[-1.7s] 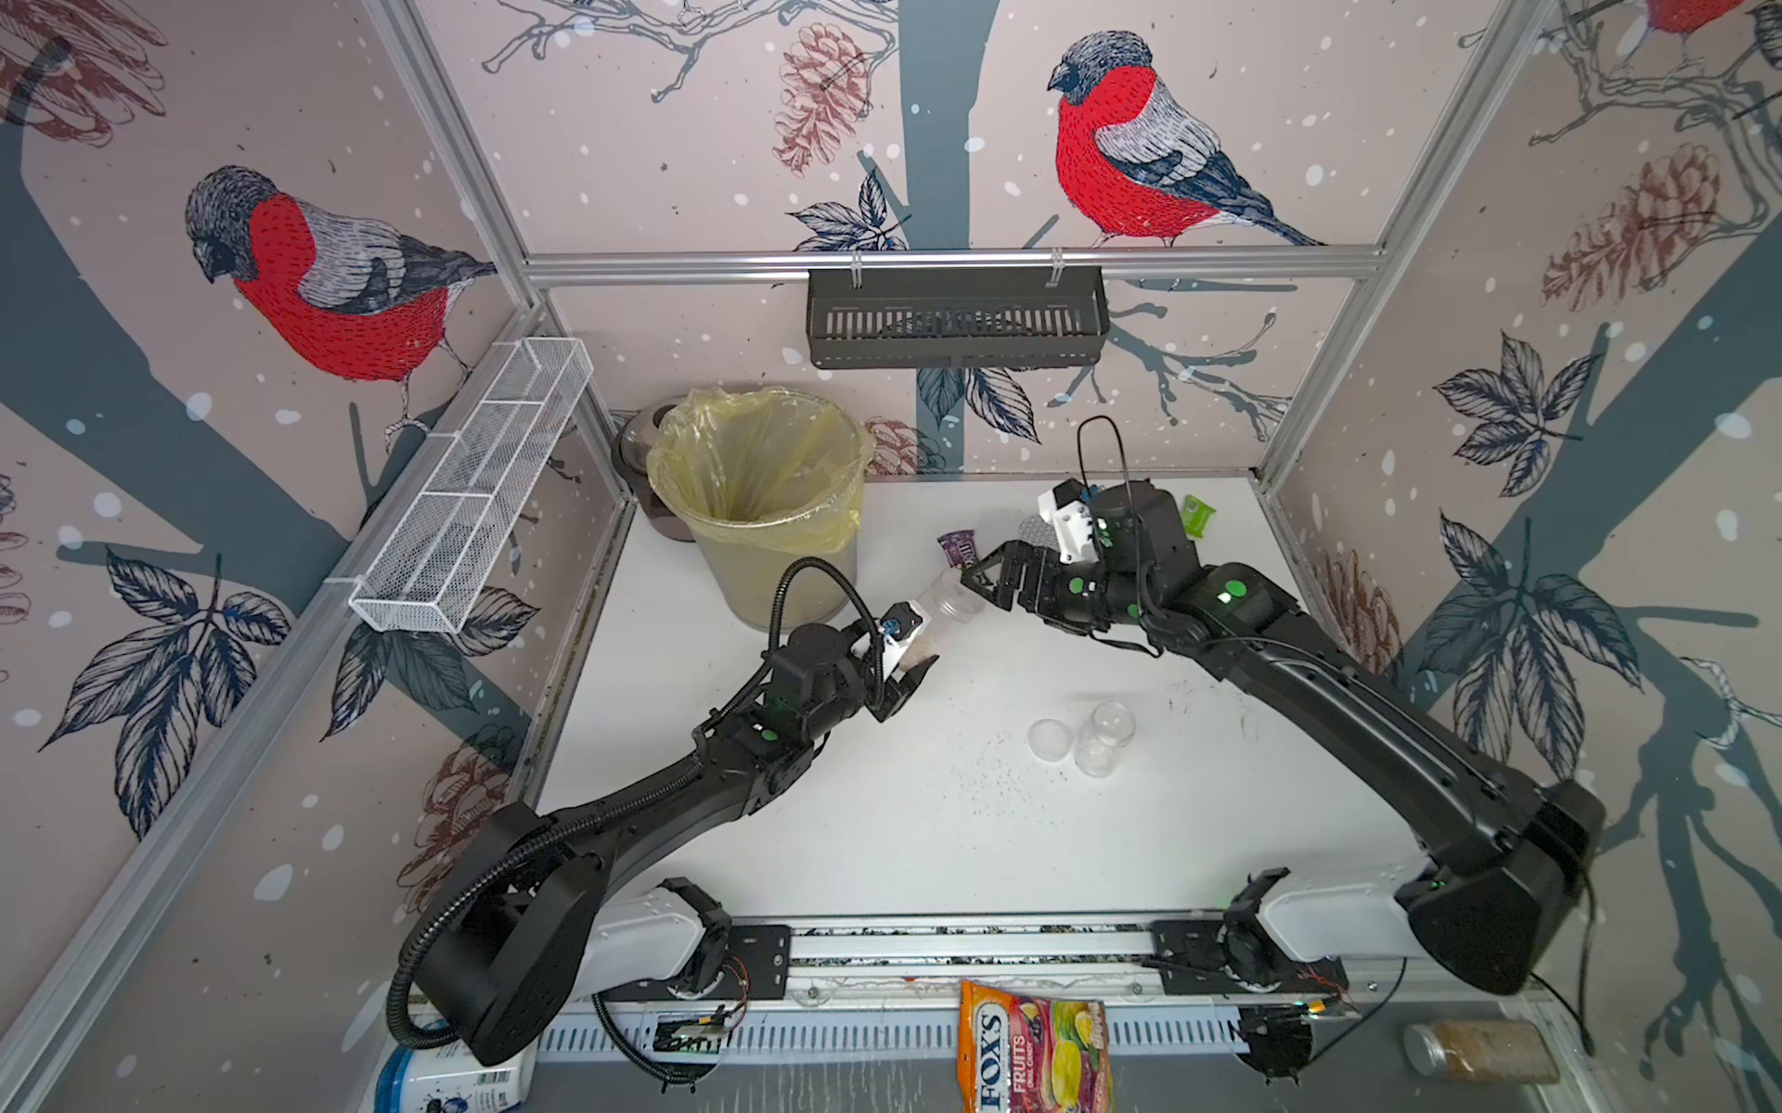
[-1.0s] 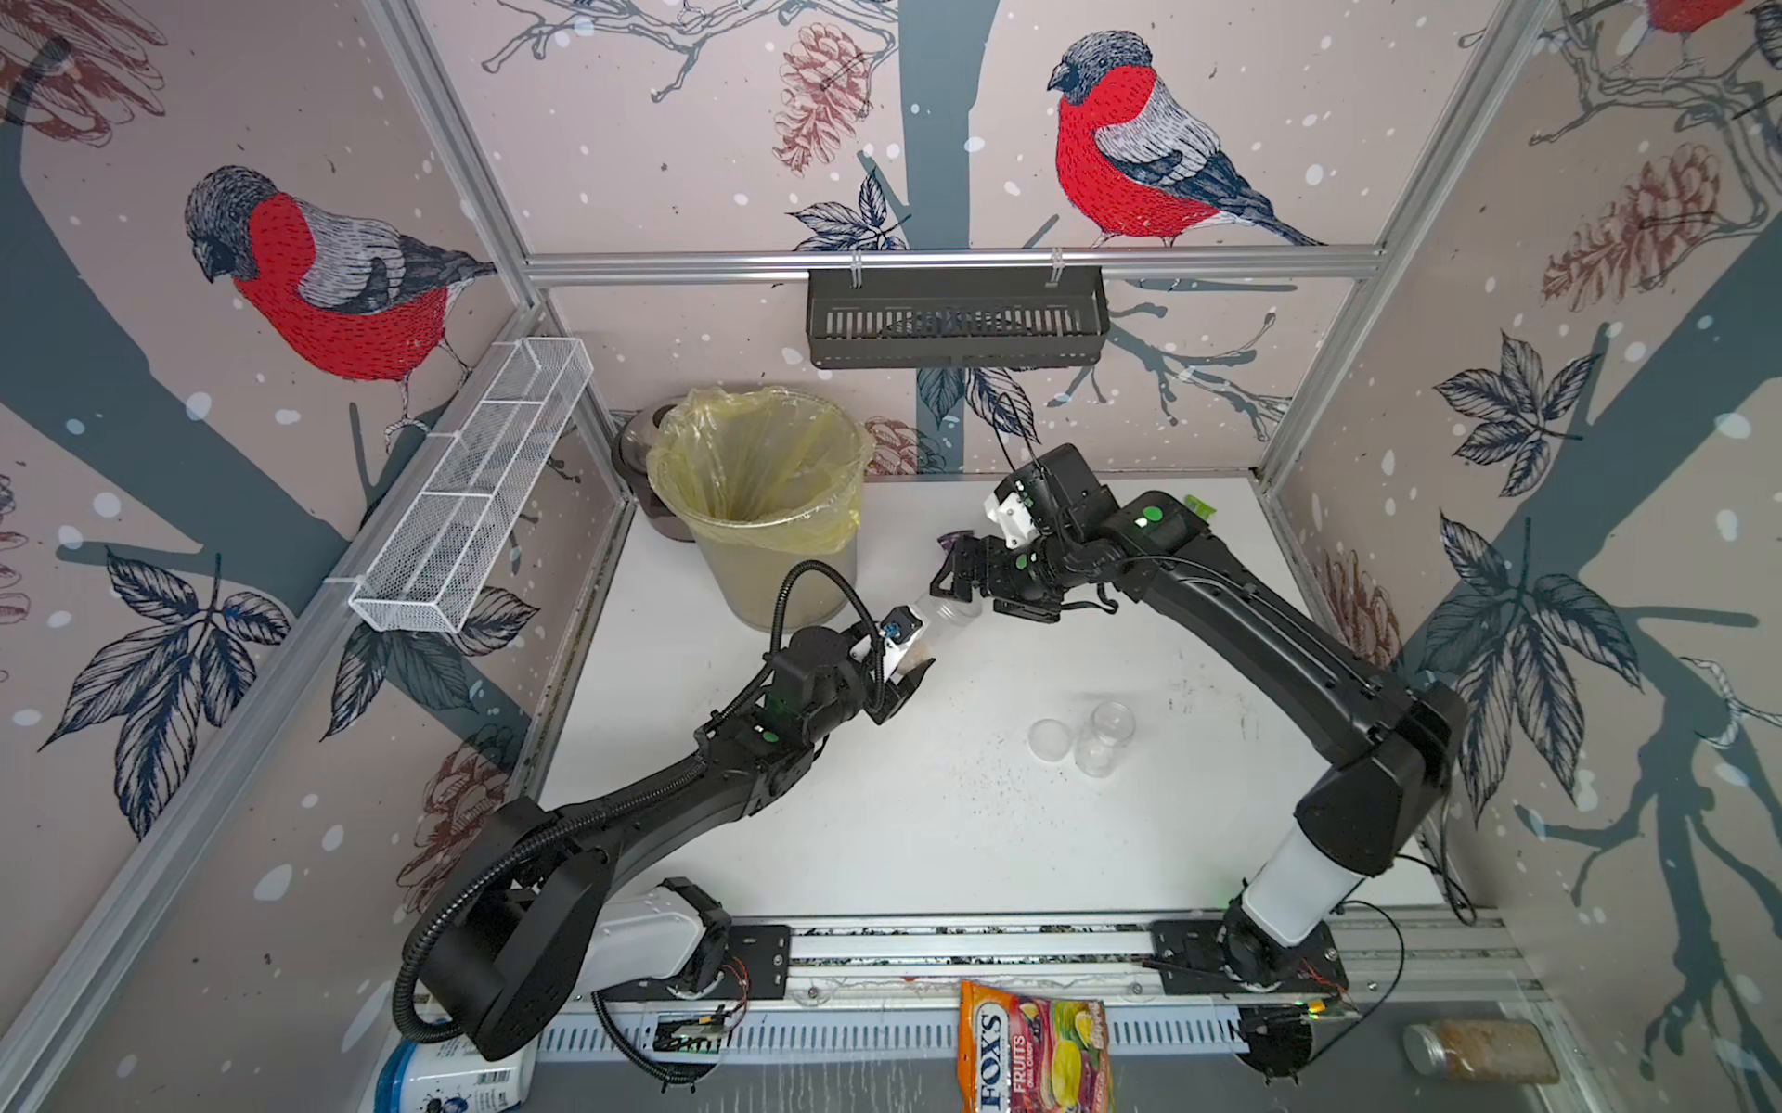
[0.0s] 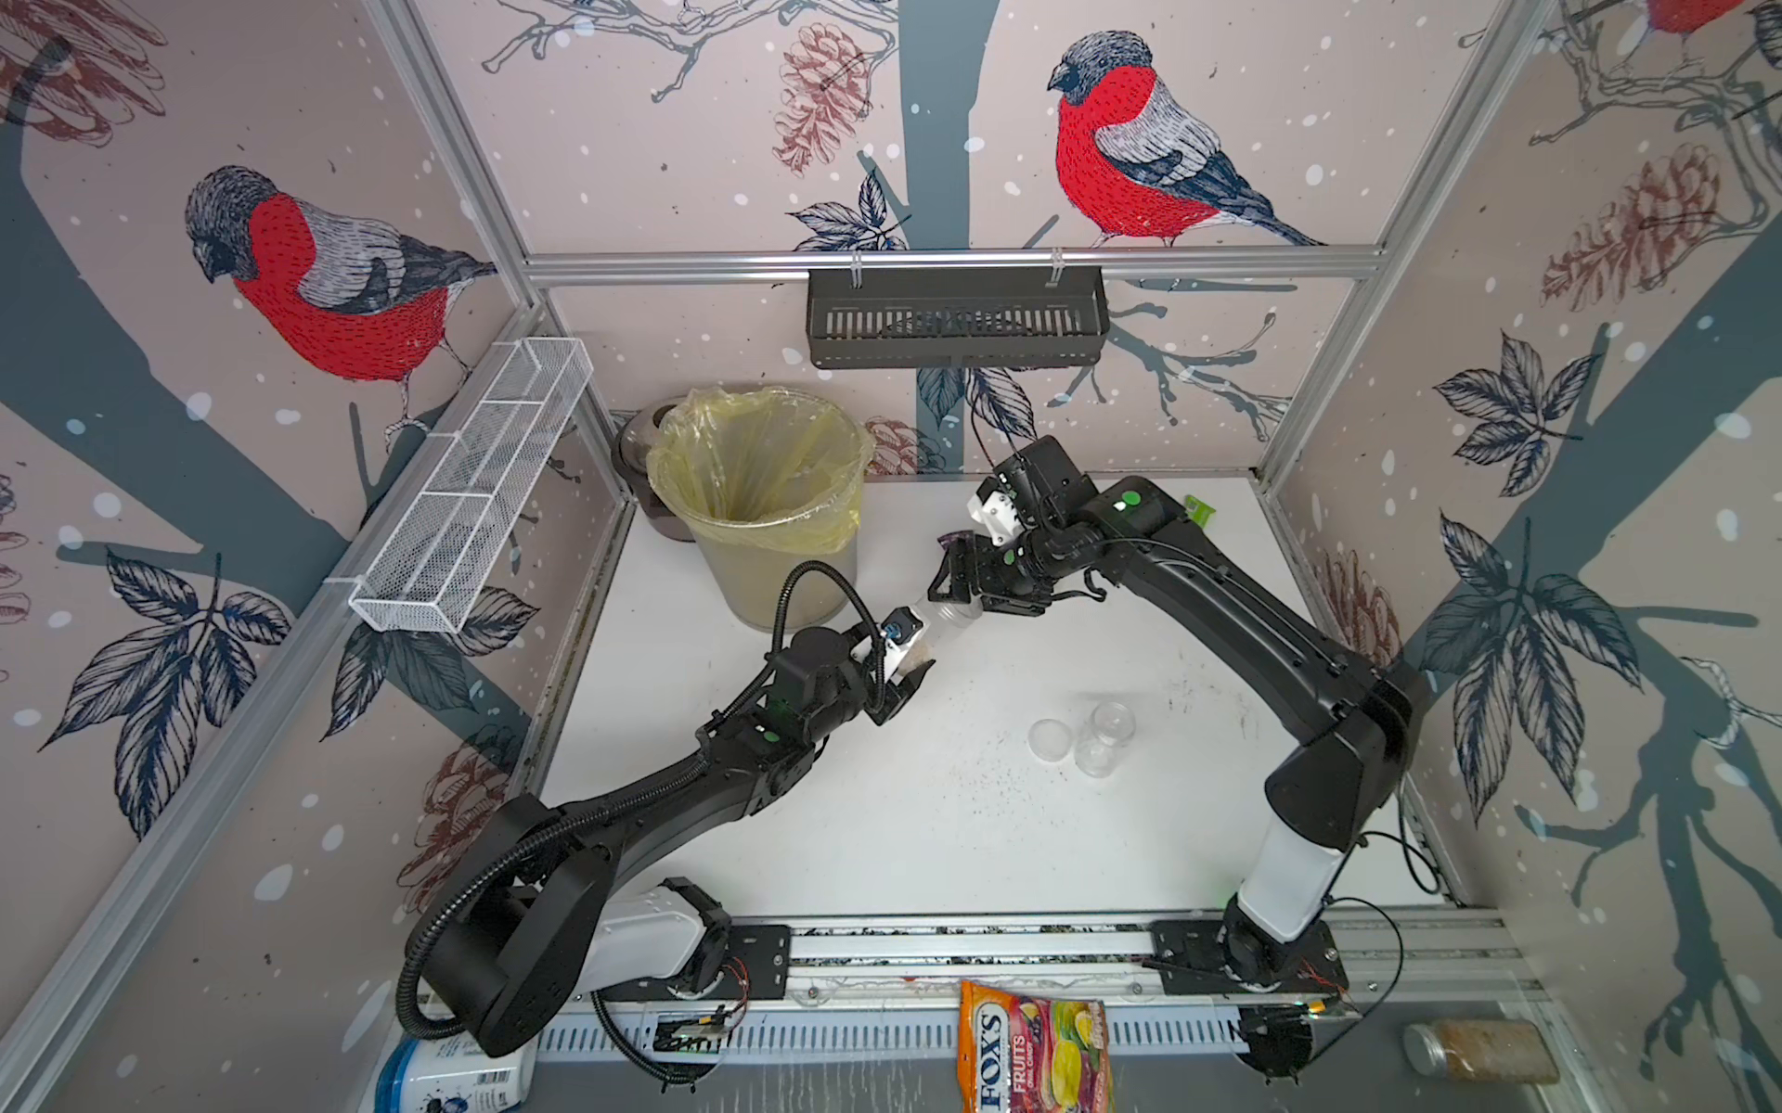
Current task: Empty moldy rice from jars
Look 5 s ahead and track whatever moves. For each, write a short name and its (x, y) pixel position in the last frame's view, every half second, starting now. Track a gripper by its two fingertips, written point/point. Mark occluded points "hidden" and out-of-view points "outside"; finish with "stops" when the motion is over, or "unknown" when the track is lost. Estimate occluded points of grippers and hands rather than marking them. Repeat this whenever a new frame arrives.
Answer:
robot's right gripper: (930, 595)/(979, 605) (942, 599)/(979, 601) (946, 599)/(976, 588) (952, 603)/(974, 580) (951, 621)/(965, 589) (945, 634)/(959, 597) (949, 639)/(969, 591) (981, 595)/(1024, 550) (982, 576)/(1039, 594) (929, 577)/(988, 599) (917, 587)/(975, 605)

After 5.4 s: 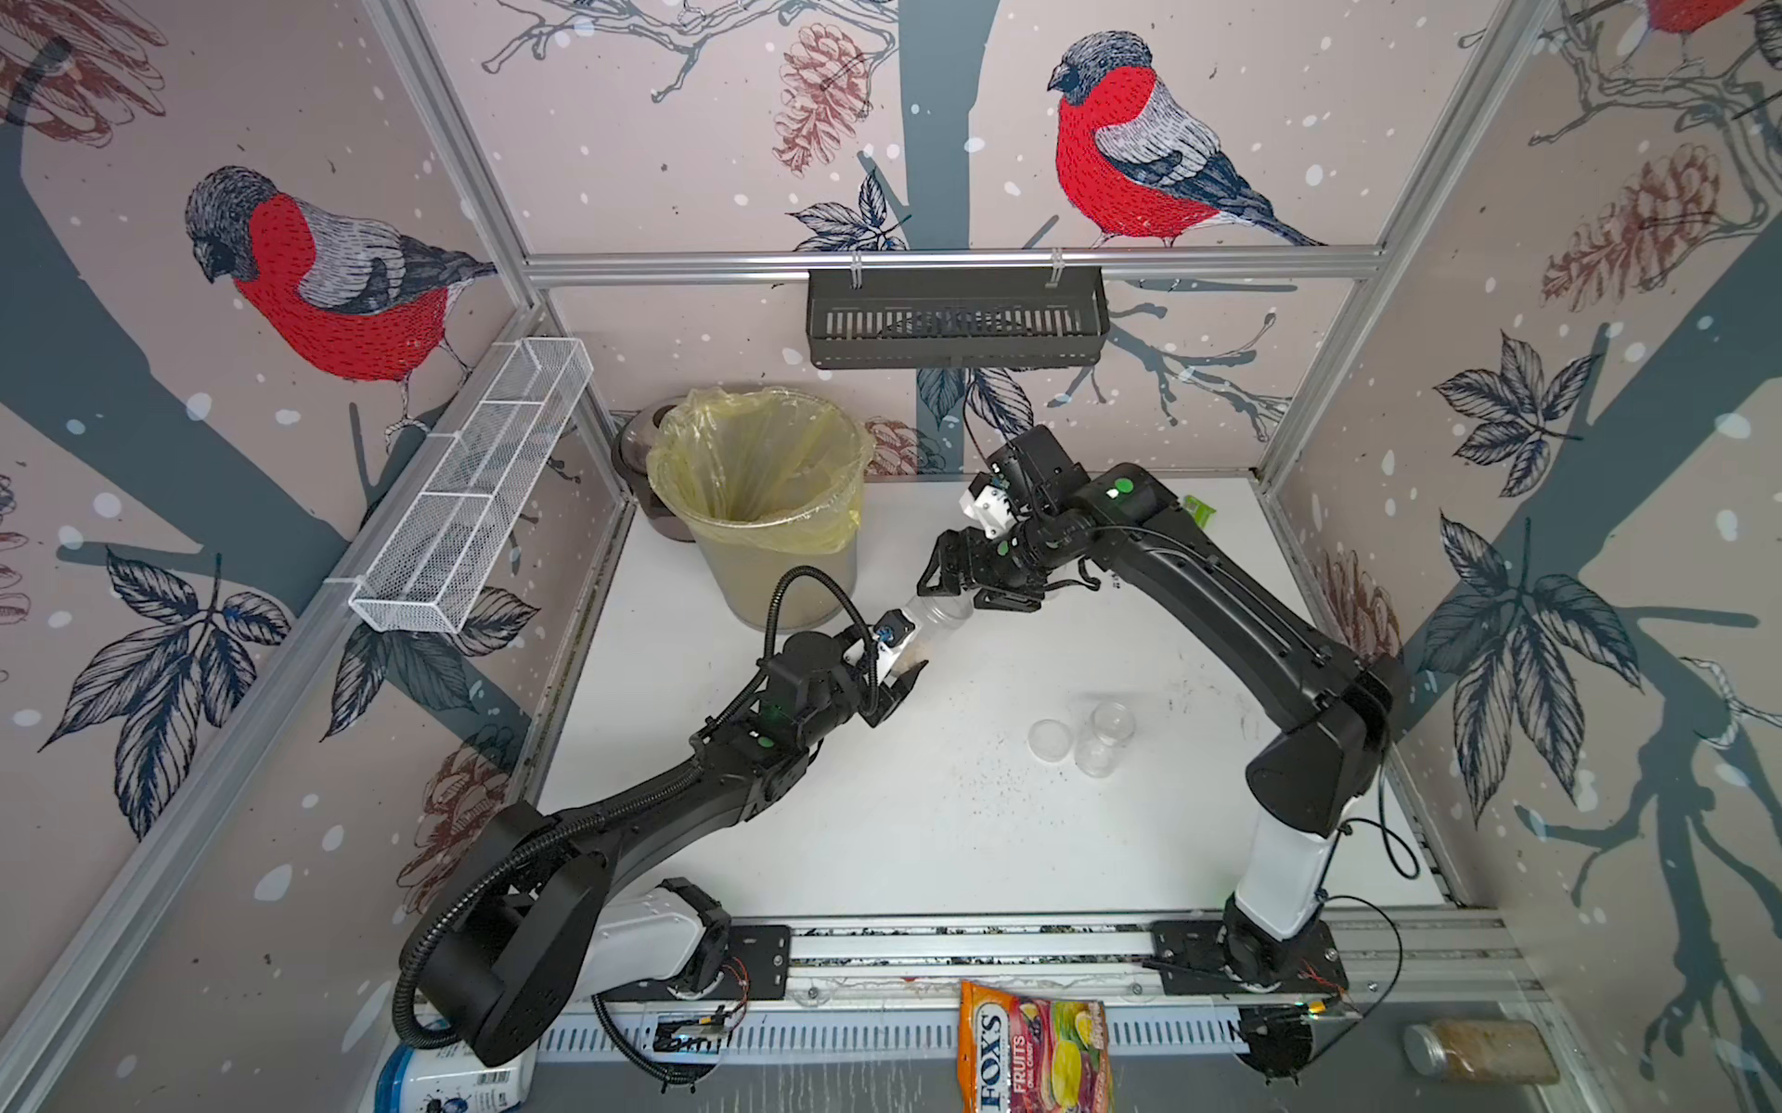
clear plastic jar: (927, 620) (927, 620) (927, 620) (924, 618) (921, 616) (915, 614) (908, 606) (903, 599) (899, 592) stops
clear round jar lid: (947, 598) (947, 598) (947, 596) (954, 582) (976, 568) (1039, 584) (1100, 620) (1108, 639) (1114, 654) stops
robot's left gripper: (894, 628)/(924, 661) (894, 629)/(924, 662) (893, 629)/(924, 662) (894, 627)/(924, 660) (892, 631)/(923, 664) (890, 631)/(920, 664) (881, 621)/(914, 654) (876, 614)/(910, 646) (868, 609)/(903, 640) stops
robot's right gripper: (919, 591)/(973, 604) (919, 590)/(968, 600) (922, 599)/(964, 606) (932, 597)/(967, 593) (938, 586)/(961, 566) (1030, 577)/(1059, 569) (1104, 625)/(1143, 631) (1106, 645)/(1146, 652) (1097, 651)/(1139, 659) (1094, 659)/(1141, 667) (1093, 633)/(1157, 645)

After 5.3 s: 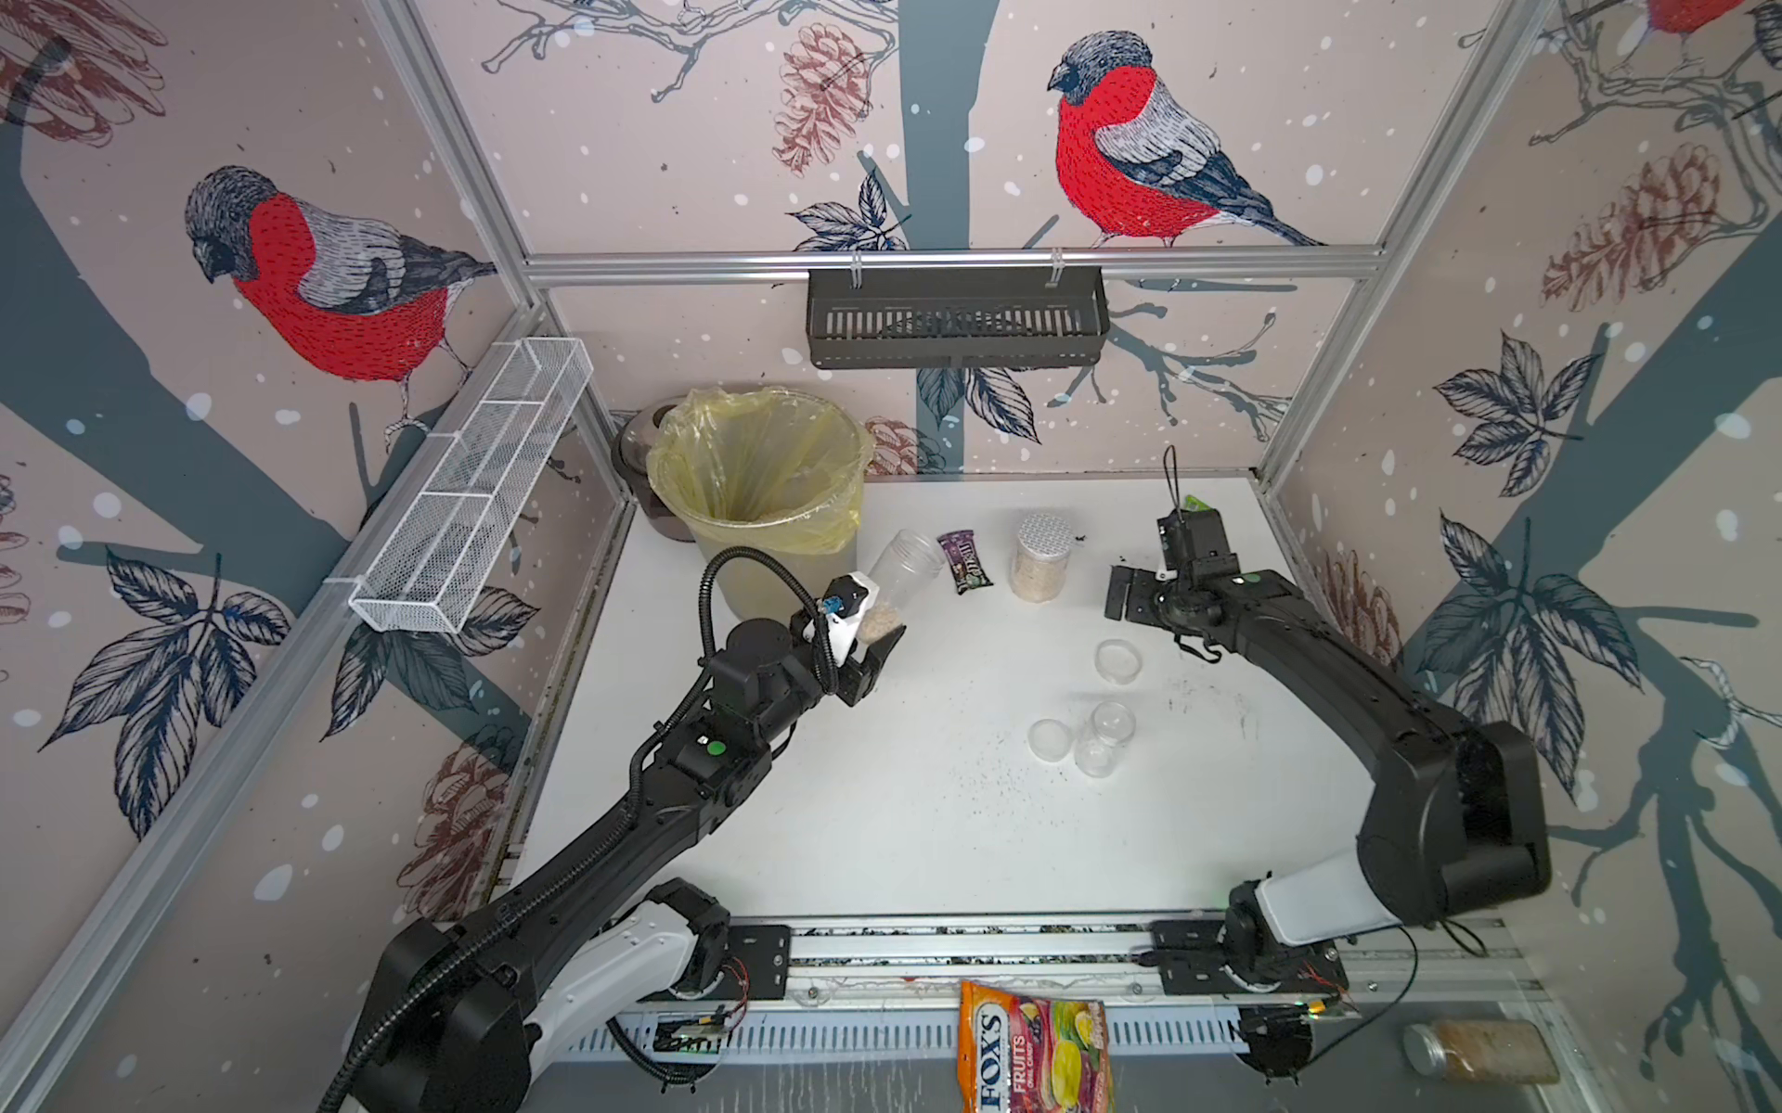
clear plastic jar: (897, 579) (899, 582) (901, 585) (902, 587) (902, 587) (901, 579) (903, 567) (919, 551) stops
robot's left gripper: (865, 597)/(902, 627) (866, 599)/(903, 629) (872, 601)/(908, 632) (873, 604)/(908, 635) (874, 605)/(909, 636) (864, 602)/(906, 636) (854, 584)/(916, 632) (872, 574)/(931, 628) (876, 560)/(936, 612) (866, 552)/(929, 601) (878, 545)/(933, 590)
robot's right gripper: (1110, 596)/(1179, 610) (993, 583)/(1041, 576) (923, 591)/(967, 576) (888, 581)/(929, 571) (877, 575)/(907, 569) (878, 569)/(901, 566) (894, 527)/(920, 535) (912, 514)/(937, 527) stops

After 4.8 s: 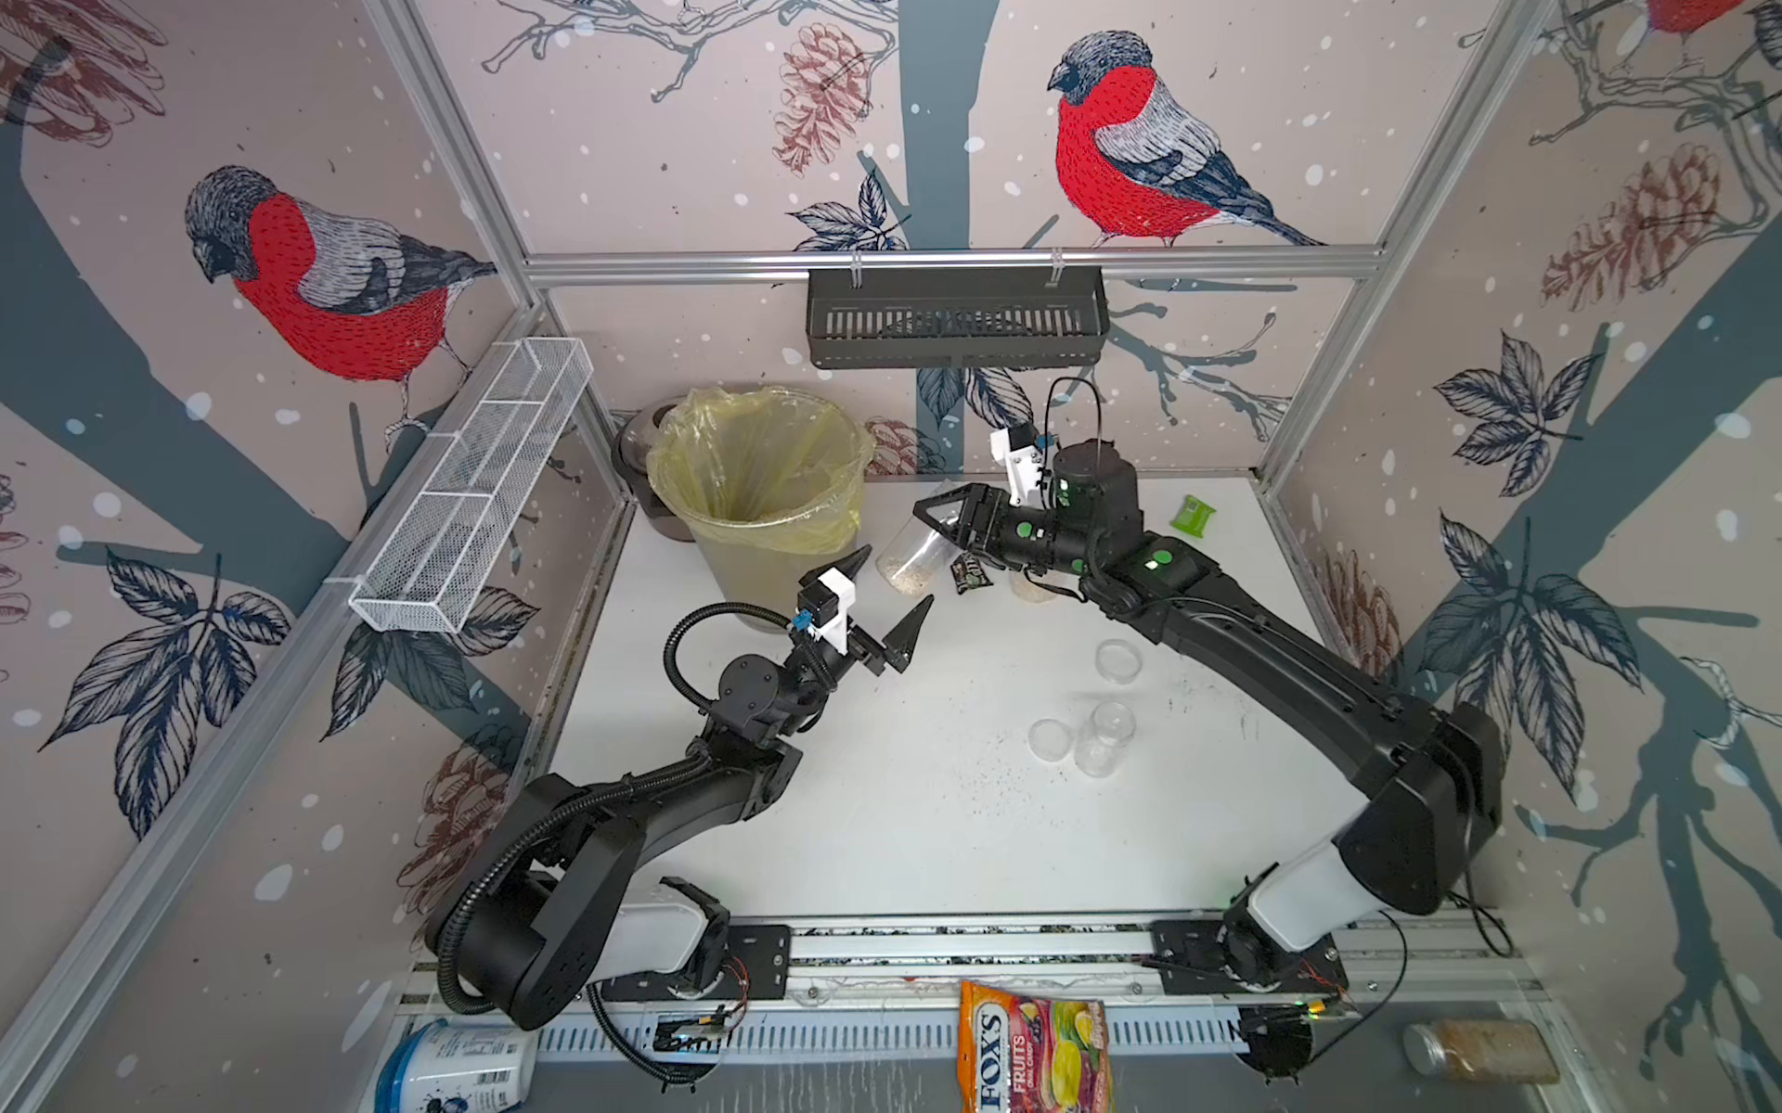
clear plastic jar: (925, 548) (925, 551) (922, 554) (922, 554) (922, 554) (922, 554) (919, 551) (910, 540) (895, 535) (882, 529) (859, 512)
robot's left gripper: (870, 548)/(929, 595) (888, 545)/(936, 588) (891, 547)/(935, 587) (891, 548)/(936, 588) (889, 551)/(928, 584) (889, 550)/(928, 584) (887, 547)/(926, 580) (877, 541)/(918, 572) (861, 544)/(903, 573) (848, 548)/(892, 575) (815, 537)/(860, 560)
robot's right gripper: (917, 509)/(940, 523) (913, 512)/(936, 526) (915, 514)/(938, 528) (919, 511)/(940, 526) (916, 514)/(938, 529) (916, 514)/(938, 529) (915, 509)/(936, 524) (908, 496)/(935, 513) (897, 485)/(931, 504) (878, 467)/(916, 486) (930, 435)/(972, 457)

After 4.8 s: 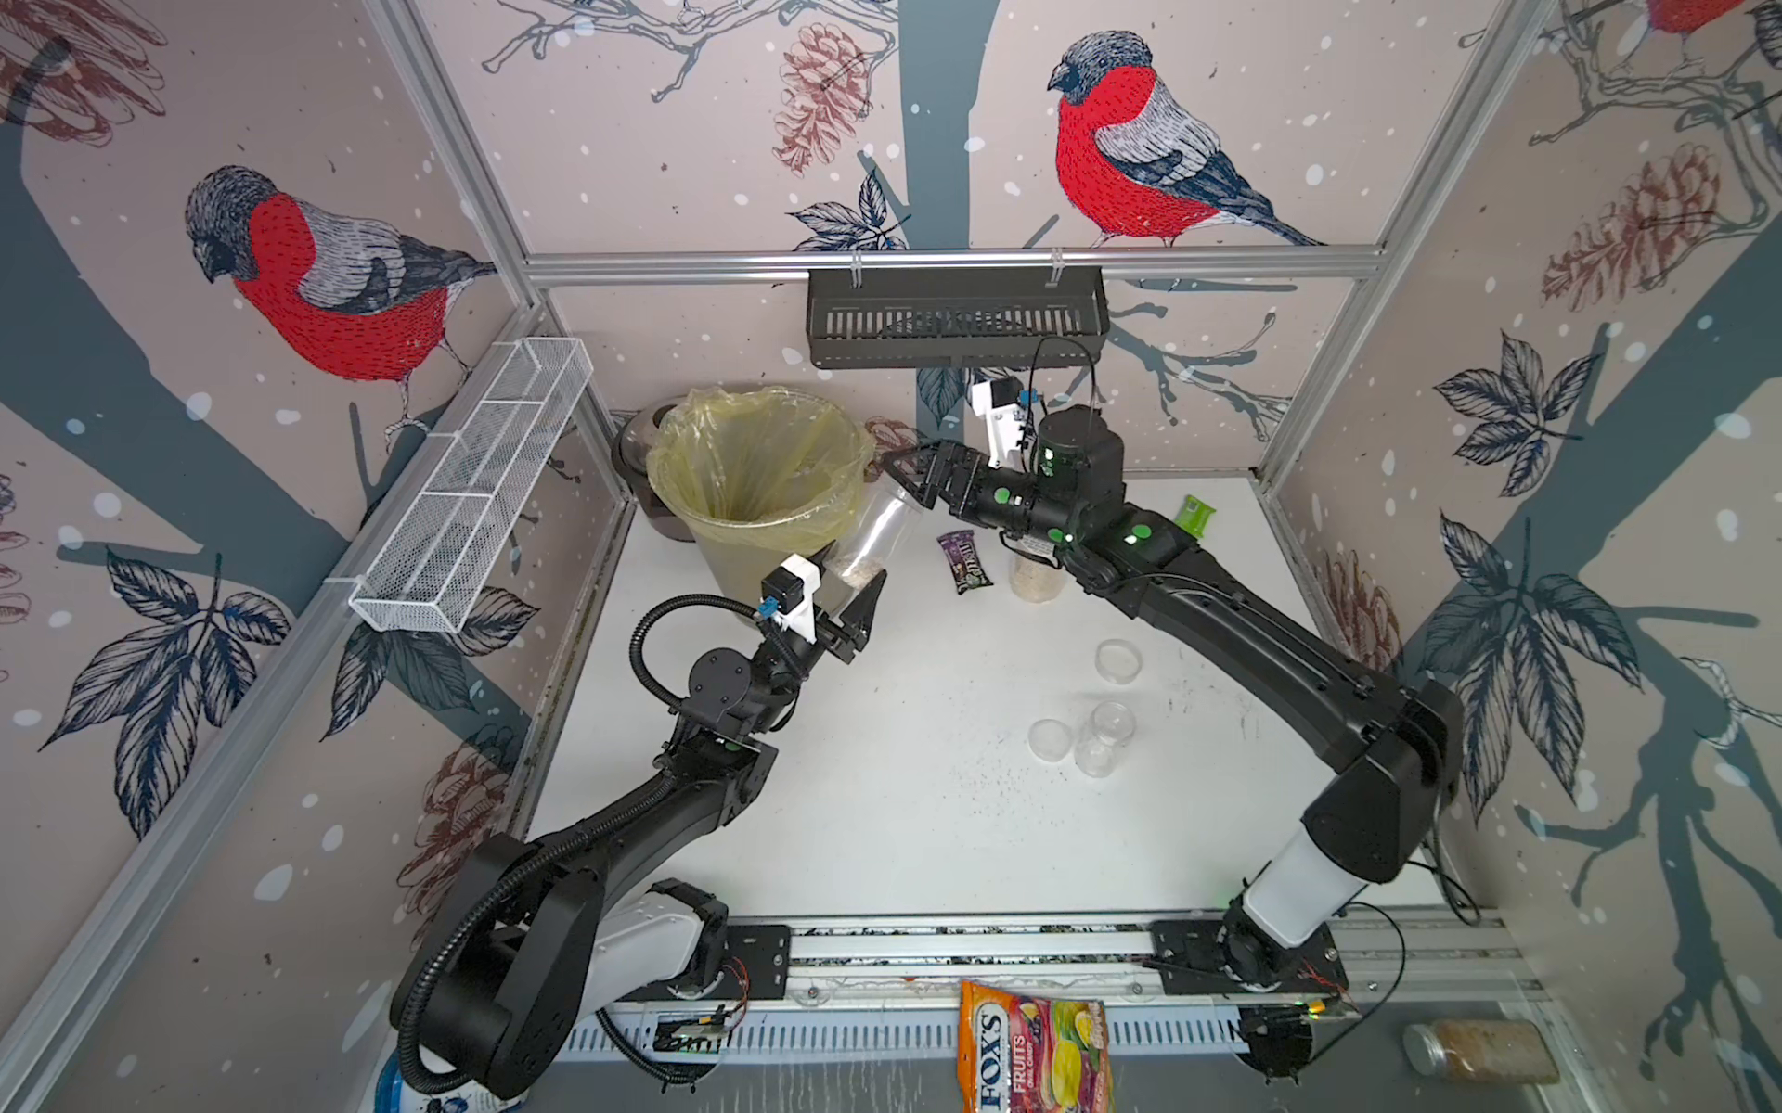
clear plastic jar: (877, 526) (832, 490) (786, 455) (747, 437) (728, 441) (734, 456) (744, 465) (756, 475) (753, 477) (746, 476) (754, 463)
robot's left gripper: (837, 544)/(882, 570) (764, 500)/(813, 517) (744, 452)/(793, 462) (703, 470)/(752, 476) (692, 454)/(741, 459) (706, 459)/(754, 469) (727, 472)/(773, 483) (727, 470)/(772, 481) (733, 473)/(777, 485) (723, 475)/(767, 487) (716, 477)/(761, 487)
robot's right gripper: (885, 458)/(926, 475) (970, 432)/(1013, 453) (1025, 490)/(1067, 510) (1053, 509)/(1091, 528) (1064, 517)/(1098, 539) (1070, 519)/(1102, 543) (1067, 520)/(1099, 545) (1068, 517)/(1099, 542) (1065, 514)/(1098, 539) (1054, 503)/(1086, 526) (1046, 504)/(1079, 527)

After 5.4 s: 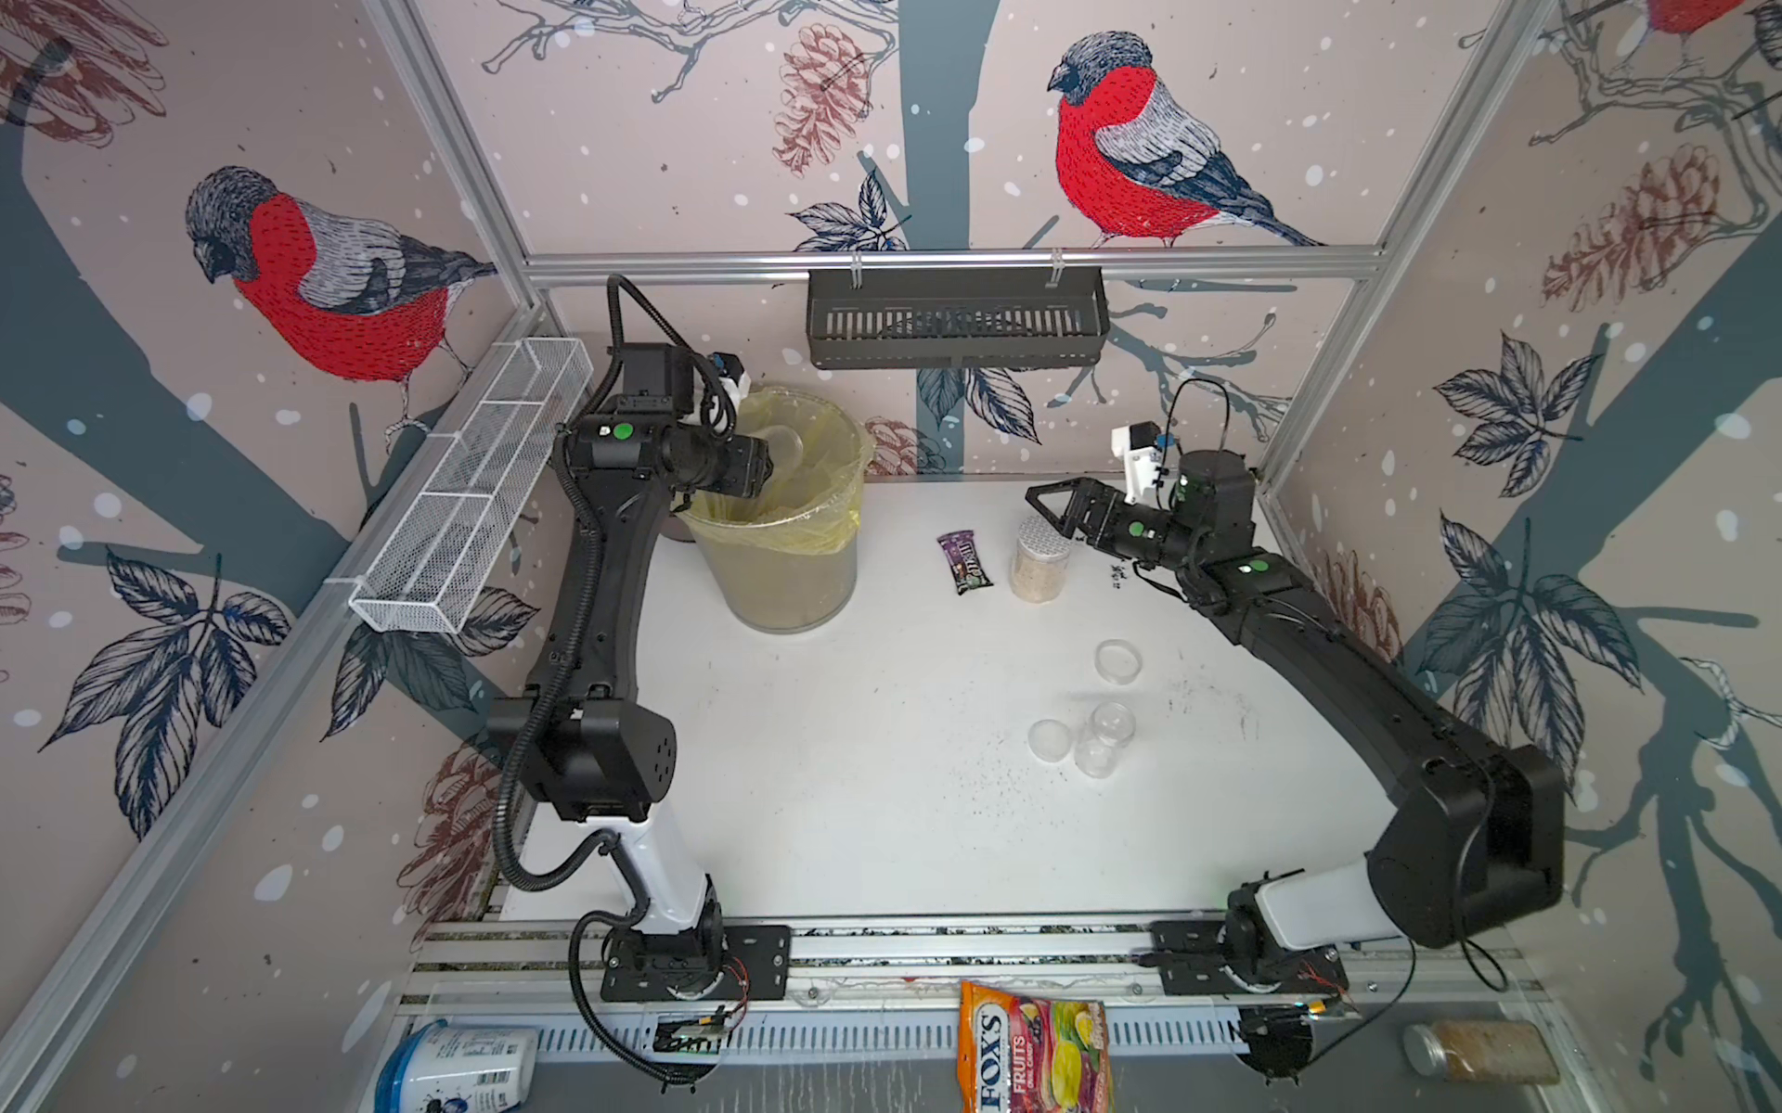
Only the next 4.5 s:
clear plastic jar: (760, 454) (754, 434) (869, 490) (938, 528) (938, 540) (955, 547) (1037, 547) (1156, 577) (1197, 632) (1181, 646)
robot's left gripper: (724, 460)/(769, 469) (714, 449)/(763, 460) (838, 496)/(875, 527) (902, 529)/(931, 565) (909, 532)/(935, 570) (916, 541)/(939, 581) (902, 517)/(944, 574) (915, 533)/(954, 586) (929, 561)/(964, 598) (914, 549)/(956, 588)
robot's right gripper: (1029, 494)/(1065, 510) (993, 493)/(1028, 495) (1007, 475)/(1028, 468) (995, 492)/(1009, 488) (969, 521)/(975, 519) (967, 531)/(968, 530) (1024, 520)/(1026, 520) (1165, 573)/(1169, 574) (1178, 617)/(1183, 618) (1164, 630)/(1169, 631)

